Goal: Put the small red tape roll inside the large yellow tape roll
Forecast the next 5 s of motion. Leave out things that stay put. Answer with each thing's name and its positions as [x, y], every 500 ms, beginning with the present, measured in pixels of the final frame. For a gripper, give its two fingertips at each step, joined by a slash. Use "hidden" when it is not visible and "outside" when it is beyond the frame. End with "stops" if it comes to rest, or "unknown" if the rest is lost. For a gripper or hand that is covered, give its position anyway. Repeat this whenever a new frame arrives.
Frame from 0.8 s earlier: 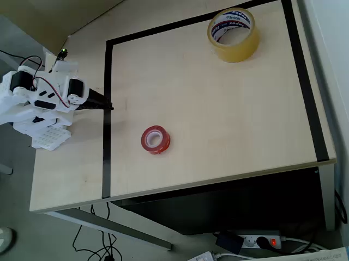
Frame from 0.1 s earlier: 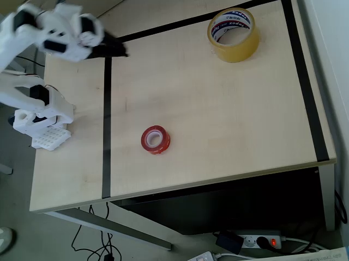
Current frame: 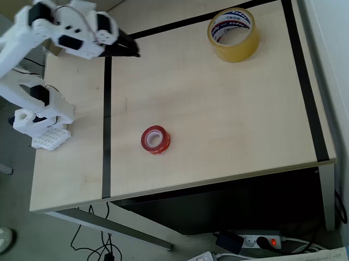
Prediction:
small red tape roll: [156, 140] [156, 140] [156, 140] [156, 140] [156, 140] [152, 143] [158, 120] [178, 85] [200, 49] [223, 13] [227, 15]
gripper: [140, 52]/[140, 52] [130, 94]/[131, 93] [136, 124]/[150, 122] [142, 134]/[157, 133] [152, 142]/[166, 141] [158, 144]/[163, 143] [163, 125]/[168, 123] [182, 54]/[185, 49] outside outside [234, 12]/[234, 7]

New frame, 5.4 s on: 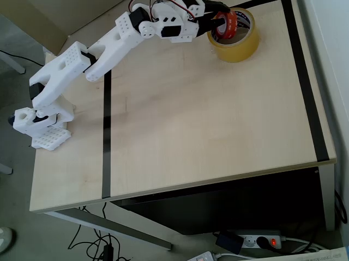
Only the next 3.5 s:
small red tape roll: [225, 25] [233, 40] [236, 42] stops
gripper: [229, 18]/[231, 12] [224, 23]/[227, 12] [198, 58]/[198, 58] [156, 67]/[156, 67] [127, 79]/[127, 79] [118, 88]/[118, 88] [118, 105]/[118, 105] [118, 104]/[118, 104]

